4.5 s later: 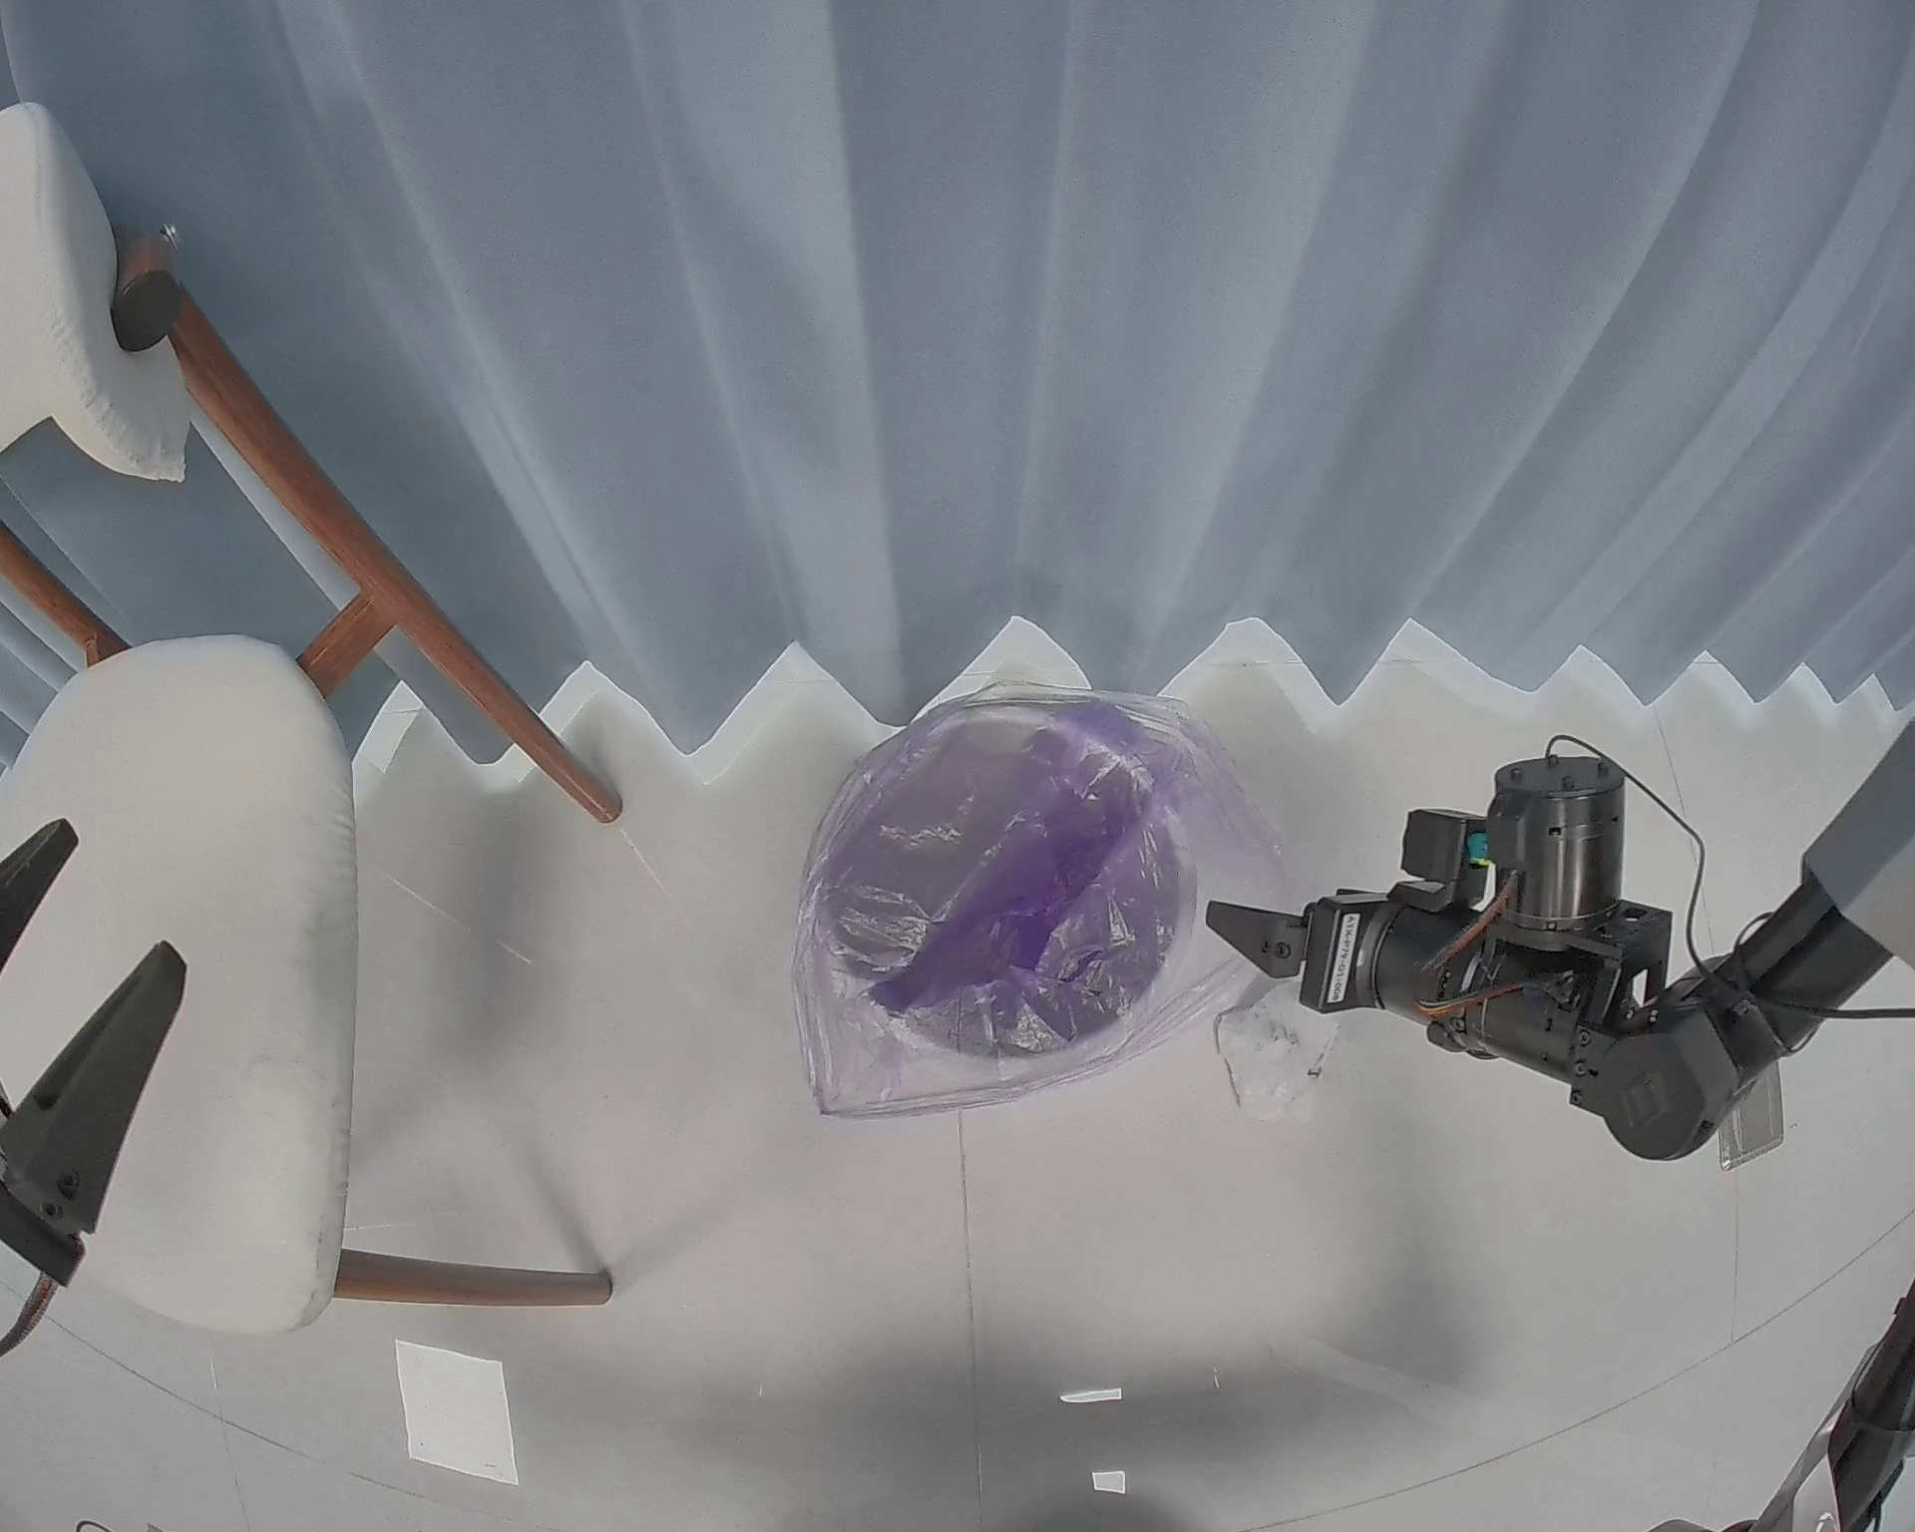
purple plastic bag: (1032, 901) (1032, 901) (1037, 908) (1049, 926) (1070, 982) (1165, 1059) (1258, 1114) (1274, 1121) (1271, 1123) (1267, 1097) (1263, 1071)
gray trash bin: (1005, 895) (1005, 895) (1014, 901) (1037, 918) (1066, 977) (1161, 1061) (1252, 1120) (1270, 1125) (1276, 1117) (1266, 1074) (1257, 1032)
robot's left gripper: (65, 832)/(165, 961) (43, 830)/(156, 976) (32, 801)/(150, 941) (25, 796)/(142, 933) (108, 722)/(202, 852) (554, 925)/(727, 1058) (762, 941)/(954, 1011) (839, 983)/(990, 1041) (900, 1045)/(909, 1049) (879, 1050)/(887, 1053) (778, 972)/(889, 1004)
robot's right gripper: (1218, 918)/(1342, 908) (1158, 886)/(1285, 881) (1131, 897)/(1256, 894) (1164, 899)/(1192, 898) (1214, 880)/(1234, 878) (1390, 951)/(1409, 946) (1466, 959)/(1484, 952) (1478, 961)/(1495, 953) (1475, 931)/(1491, 923) (1496, 878)/(1508, 878) (1517, 855)/(1527, 857)

